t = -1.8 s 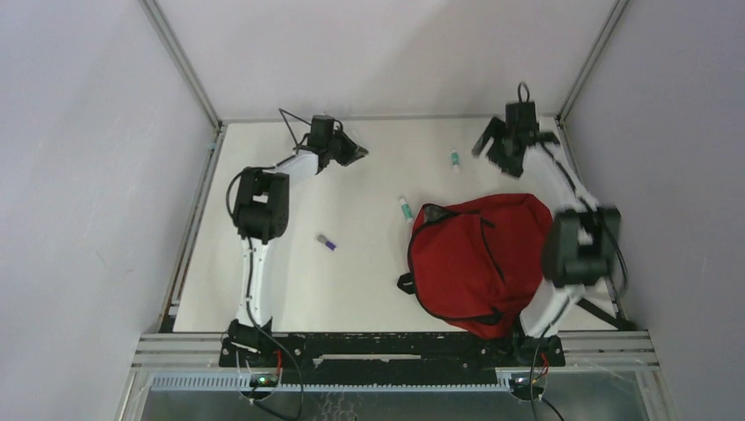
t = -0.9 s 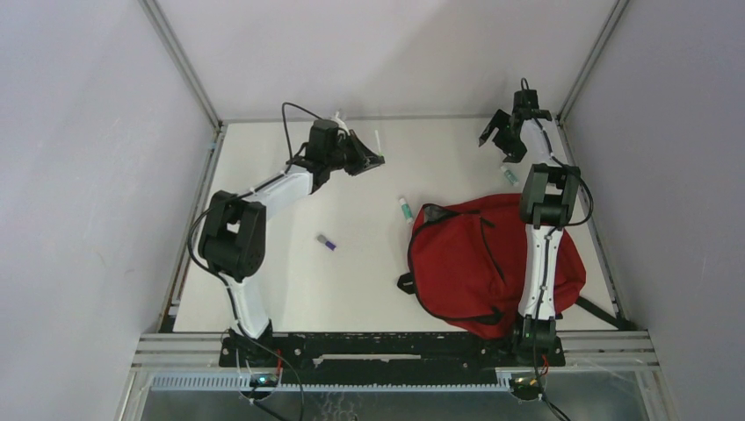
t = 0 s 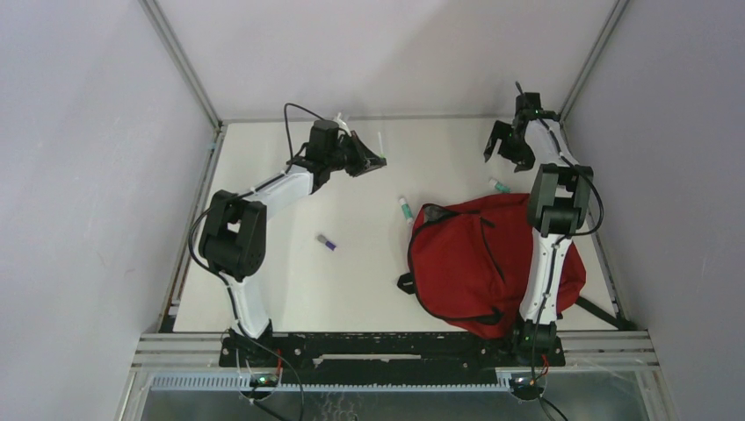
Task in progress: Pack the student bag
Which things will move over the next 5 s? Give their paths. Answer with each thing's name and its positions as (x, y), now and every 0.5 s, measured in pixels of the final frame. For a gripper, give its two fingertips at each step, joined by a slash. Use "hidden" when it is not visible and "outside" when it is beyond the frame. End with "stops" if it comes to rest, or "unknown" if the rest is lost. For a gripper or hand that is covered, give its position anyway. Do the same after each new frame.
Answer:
thin white pen: (381, 148) (381, 150) (381, 151) (381, 153) (378, 159) (376, 164) (374, 177) (359, 180) (313, 185) (320, 188) (369, 198)
green and white glue stick: (499, 186) (503, 187) (509, 187) (510, 185) (504, 182) (497, 179) (494, 174) (450, 149) (382, 216) (374, 230) (372, 234)
robot's left gripper: (384, 163)/(384, 163) (383, 167)/(383, 167) (383, 167)/(383, 167) (384, 167)/(384, 167) (381, 175)/(381, 175) (377, 179)/(377, 179) (374, 194)/(374, 194) (362, 194)/(362, 194) (316, 203)/(316, 203) (317, 202)/(317, 202) (364, 219)/(364, 219)
robot's right gripper: (487, 161)/(514, 170) (485, 189)/(512, 195) (487, 193)/(513, 196) (485, 188)/(512, 194) (499, 159)/(525, 171) (491, 166)/(513, 179) (496, 177)/(497, 178) (458, 149)/(458, 149) (379, 221)/(379, 221) (372, 233)/(390, 231) (447, 197)/(467, 201)

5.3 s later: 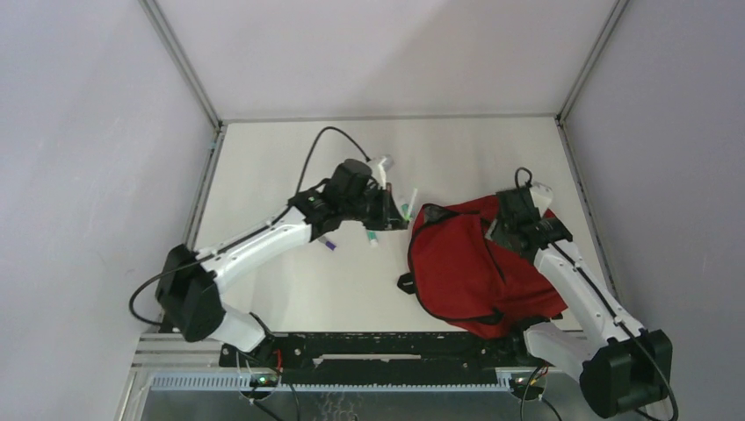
thin white pen: (411, 207) (439, 214) (441, 219) (444, 221) (448, 224) (462, 237) (480, 254) (484, 257) (478, 251) hidden hidden
robot's left gripper: (405, 225)/(405, 225) (433, 230)/(433, 230) (435, 233)/(435, 233) (437, 236)/(437, 236) (440, 237)/(440, 237) (452, 251)/(452, 251) (478, 270)/(478, 270) (478, 271)/(478, 271) (479, 253)/(479, 253) (486, 246)/(487, 245) (482, 250)/(486, 246)
robot's right gripper: (494, 234)/(512, 242) (480, 251)/(501, 258) (489, 246)/(497, 249) (493, 247)/(503, 252) (499, 251)/(501, 252) (504, 248)/(504, 248) (503, 246)/(503, 246) (503, 245)/(503, 245) (495, 246)/(495, 246) stops

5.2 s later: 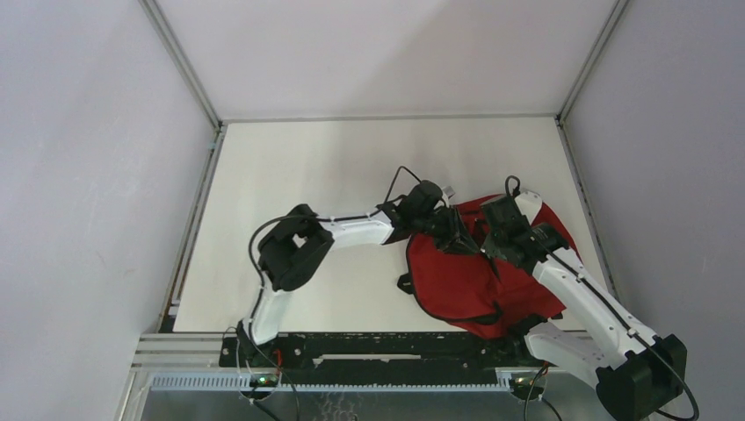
green and white glue stick: hidden (380, 233) (380, 233) (383, 233) (380, 233) (377, 233) (421, 253) (475, 270) (477, 257) (482, 246) hidden
robot's left gripper: (475, 253)/(478, 250) (420, 240)/(428, 237) (360, 240)/(377, 237) (361, 236)/(377, 233) (367, 223)/(387, 219) (373, 233)/(376, 233) (432, 229)/(432, 229) (477, 272)/(477, 272) (487, 254)/(487, 254) (486, 245)/(486, 245) (487, 242)/(495, 235)

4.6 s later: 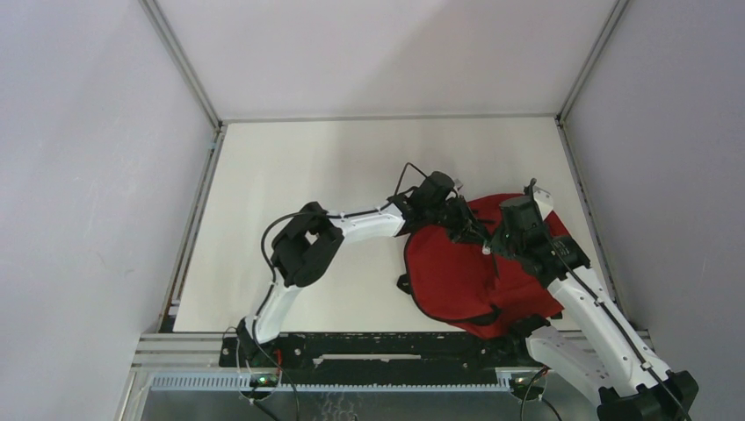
green and white glue stick: hidden hidden hidden (406, 209) (406, 209) (403, 208) (399, 205) (468, 240) (482, 254) (490, 245) hidden
robot's left gripper: (490, 240)/(490, 240) (488, 241)/(495, 235) (446, 250)/(449, 250) (390, 219)/(400, 217) (394, 208)/(408, 206) (398, 210)/(406, 209) (399, 204)/(399, 204) (471, 248)/(471, 248) (485, 253)/(485, 253) (500, 241)/(500, 241) (490, 245)/(500, 241)

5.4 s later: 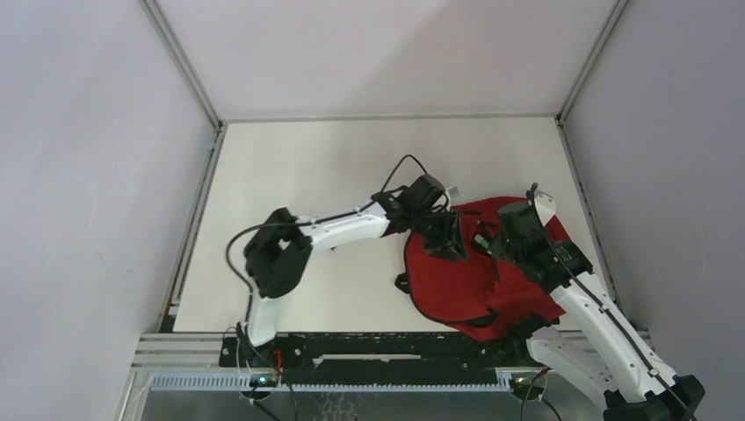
small purple and grey stick: (326, 242) (326, 242) (326, 242) (330, 241) (375, 241) (463, 259) (482, 251) hidden hidden hidden hidden
robot's left gripper: (457, 260)/(467, 259) (354, 239)/(367, 234) (321, 244)/(339, 233) (330, 237)/(331, 235) (379, 233)/(379, 233) (469, 254)/(469, 254) (490, 245)/(491, 245) (484, 249)/(499, 247) (454, 253)/(467, 256) (393, 235)/(413, 233) (431, 234)/(431, 234)

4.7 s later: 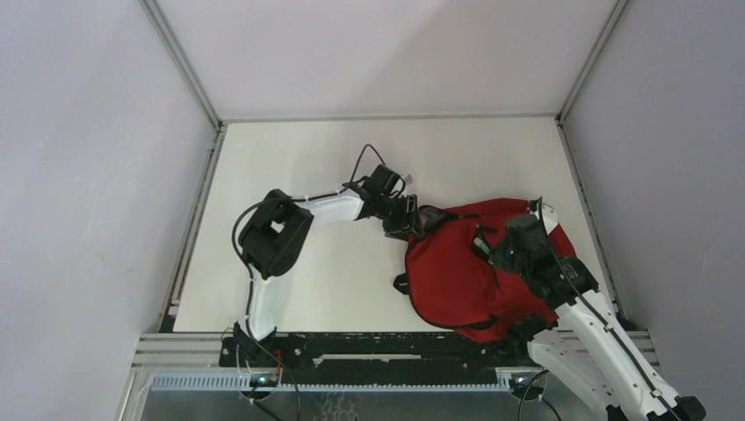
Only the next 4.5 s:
red backpack: (488, 269) (490, 262) (458, 226) (431, 239) (427, 243) stops
green and white glue stick: (483, 247) (488, 238) (465, 198) (418, 197) hidden hidden hidden hidden hidden hidden
robot's left gripper: (412, 240)/(424, 238) (449, 223)/(449, 223) (408, 213)/(408, 213) (408, 274)/(416, 277) (373, 238)/(385, 241) (368, 242)/(382, 240) (370, 239)/(378, 235) (322, 236)/(330, 229) (321, 241)/(330, 234) (338, 250)/(348, 244)
robot's right gripper: (493, 252)/(493, 252) (505, 235)/(505, 235) (466, 179)/(466, 179) (419, 169)/(420, 169) (442, 182)/(463, 183) (451, 264)/(452, 264) (417, 233)/(422, 233) (375, 230)/(384, 226) (392, 233)/(395, 231) (399, 232)/(399, 232)

